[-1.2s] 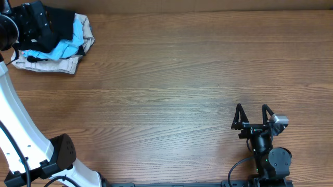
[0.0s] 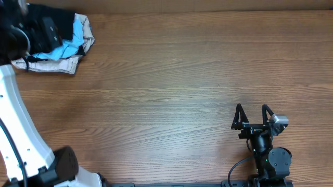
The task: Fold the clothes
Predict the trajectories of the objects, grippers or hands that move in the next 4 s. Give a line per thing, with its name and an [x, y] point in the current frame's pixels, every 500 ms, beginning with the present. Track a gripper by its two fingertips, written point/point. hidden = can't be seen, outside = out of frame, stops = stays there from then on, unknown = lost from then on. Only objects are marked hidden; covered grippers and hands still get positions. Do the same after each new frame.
robot's left gripper: [30, 44]/[63, 34] [72, 97]/[104, 93] [79, 94]/[110, 96] [86, 106]/[115, 108] [89, 109]/[117, 111] stops

